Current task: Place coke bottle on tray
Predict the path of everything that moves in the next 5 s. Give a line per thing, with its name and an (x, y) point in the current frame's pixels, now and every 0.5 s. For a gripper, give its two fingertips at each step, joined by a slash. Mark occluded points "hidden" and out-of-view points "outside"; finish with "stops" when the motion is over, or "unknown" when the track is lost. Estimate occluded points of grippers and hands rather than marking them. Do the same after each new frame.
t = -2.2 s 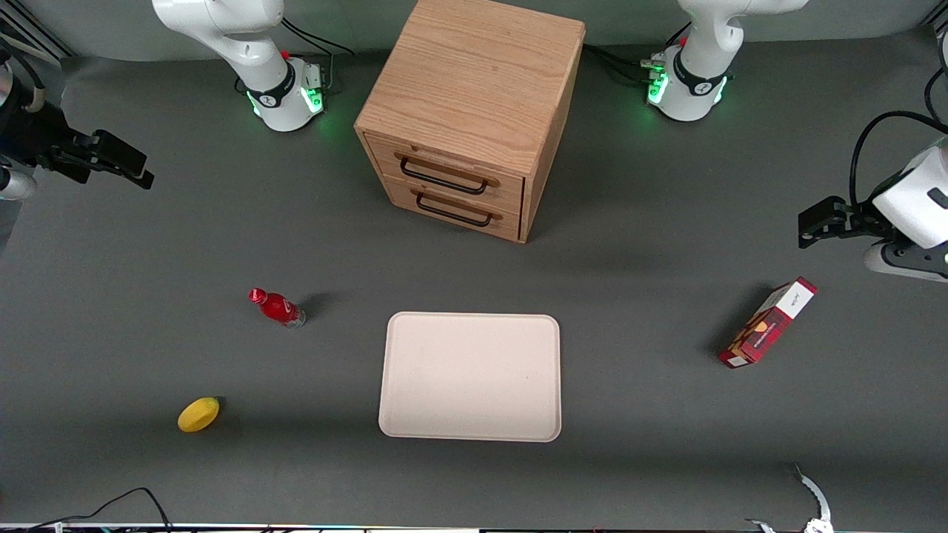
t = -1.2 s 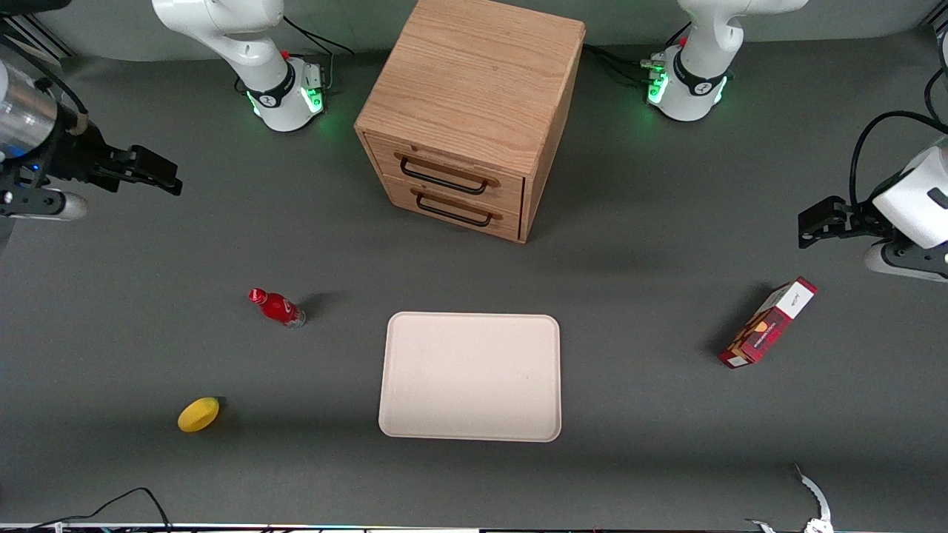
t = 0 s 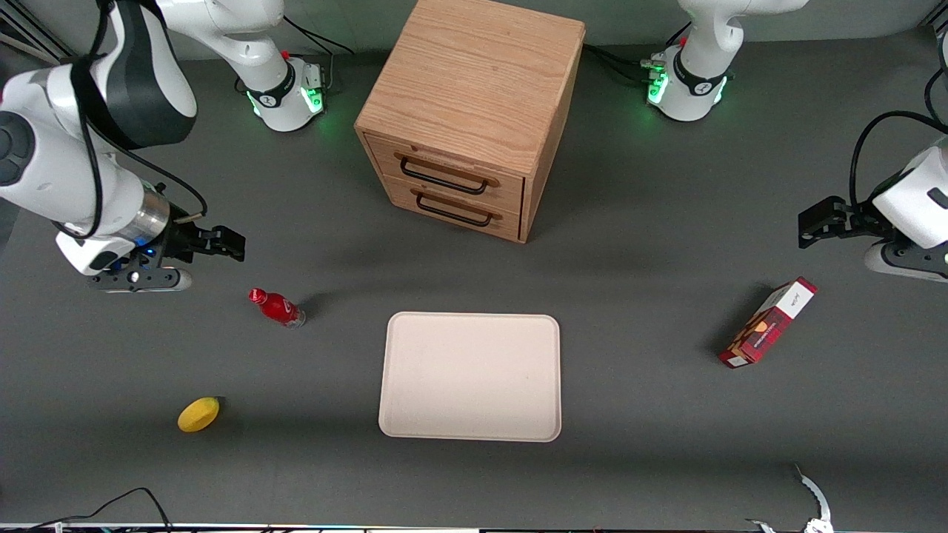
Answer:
red coke bottle: (279, 308) (279, 308) (279, 308) (279, 308) (279, 308) (278, 308) (277, 309) (270, 302) (239, 268) (207, 231) (244, 231)
gripper: (194, 258)/(241, 257) (207, 275)/(253, 271) (225, 279)/(268, 274) (234, 286)/(276, 280) (236, 295)/(277, 288) (236, 299)/(276, 292) (249, 299)/(264, 296) (248, 297)/(263, 295) (209, 259)/(226, 256) (166, 214)/(185, 212) (195, 214)/(214, 212)

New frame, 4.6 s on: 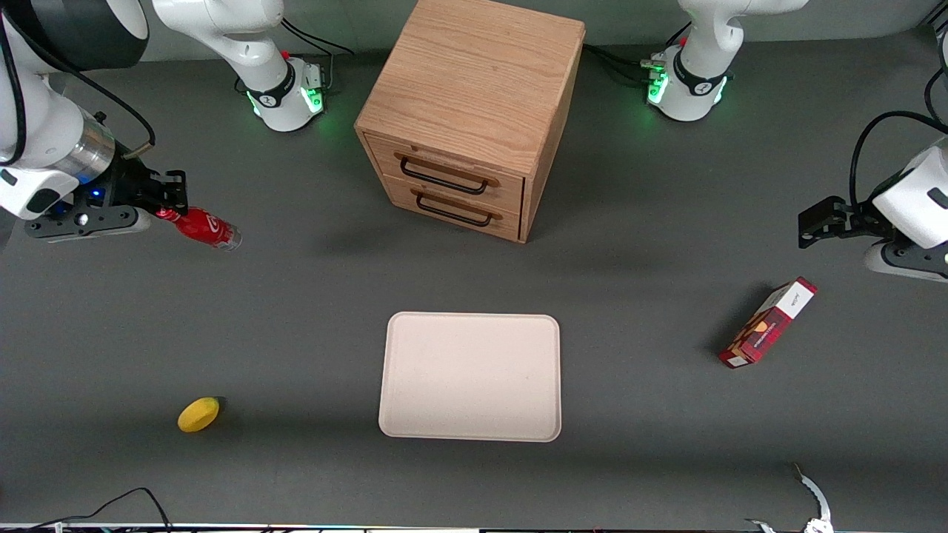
red coke bottle: (203, 227) (251, 231) (318, 251) (374, 279) (389, 317) (395, 356) (397, 383) (398, 391) stops
gripper: (165, 213)/(184, 210) (208, 215)/(227, 213) (289, 234)/(307, 233) (351, 265)/(368, 264) (367, 300)/(383, 300) (374, 347)/(390, 347) (376, 372)/(392, 371) (376, 375)/(392, 374) (375, 377)/(395, 376) (360, 377)/(407, 374) (356, 380)/(404, 377)

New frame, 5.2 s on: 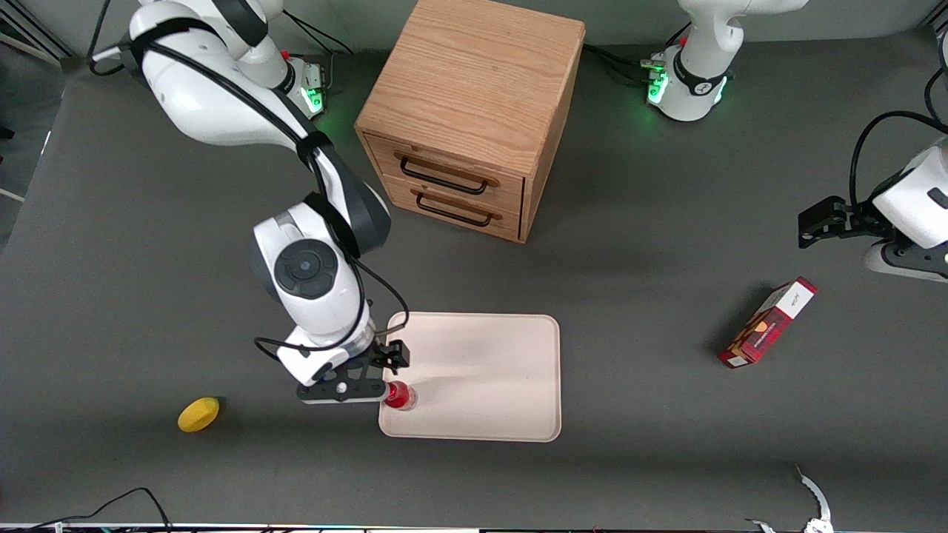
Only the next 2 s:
gripper: (345, 372)/(394, 370) (272, 314)/(327, 312) (170, 244)/(227, 239) (133, 239)/(192, 235) (83, 223)/(144, 220)

